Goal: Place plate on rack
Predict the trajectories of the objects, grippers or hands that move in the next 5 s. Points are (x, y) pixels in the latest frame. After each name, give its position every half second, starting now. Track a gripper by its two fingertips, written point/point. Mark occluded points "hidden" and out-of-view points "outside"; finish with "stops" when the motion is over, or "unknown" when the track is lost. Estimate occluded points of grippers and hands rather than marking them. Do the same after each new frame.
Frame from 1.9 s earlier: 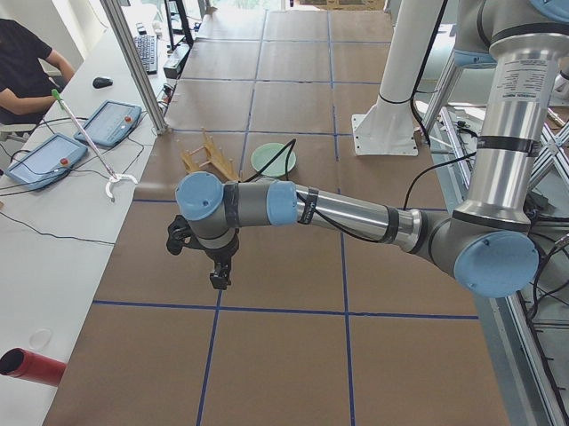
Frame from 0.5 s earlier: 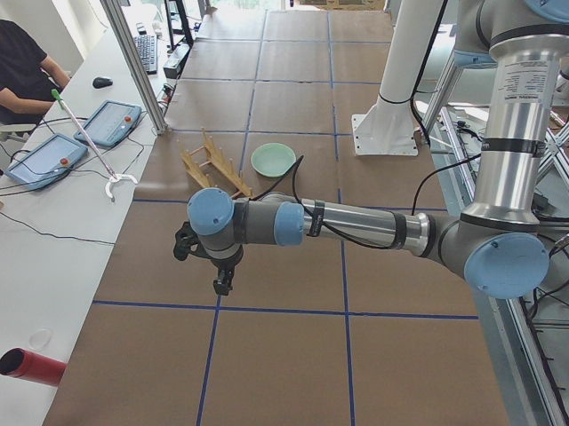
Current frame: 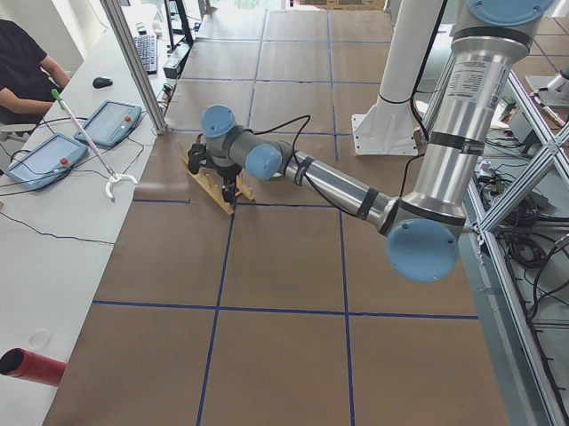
light green plate: (273, 160) (273, 160) (273, 160) (273, 160) (273, 160) (273, 160) (272, 159) (256, 142) (233, 116) (210, 109) (191, 113)
robot's left gripper: (233, 201)/(237, 177) (265, 151)/(262, 132) (280, 149)/(279, 135) (277, 148)/(277, 136) (272, 151)/(273, 140) (273, 152)/(274, 144) (274, 149)/(274, 148) (259, 131)/(259, 130) (226, 87)/(226, 87) (199, 77)/(199, 76) (182, 87)/(182, 87)

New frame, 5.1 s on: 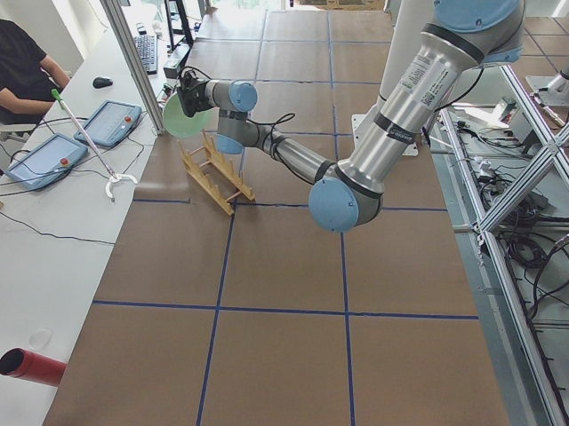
light green plate: (186, 114) (185, 119) (186, 124) (190, 129) (193, 135) stops
robot's left gripper: (182, 92)/(181, 91) (180, 98)/(180, 98) (182, 102)/(181, 101) (187, 108)/(187, 107) (190, 115)/(189, 114) (192, 118)/(191, 116) (193, 125)/(188, 109) (186, 156)/(182, 130) (192, 250)/(197, 222) (201, 310)/(214, 279) (234, 326)/(243, 292)

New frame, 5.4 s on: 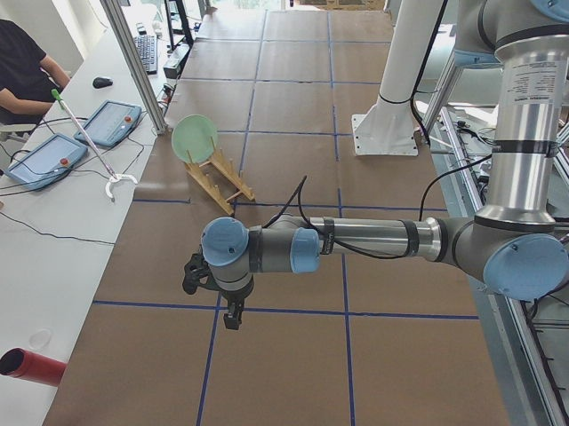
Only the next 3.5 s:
robot's left gripper: (238, 322)/(246, 288) (236, 306)/(243, 273) (242, 311)/(247, 278) (243, 313)/(249, 279) stops

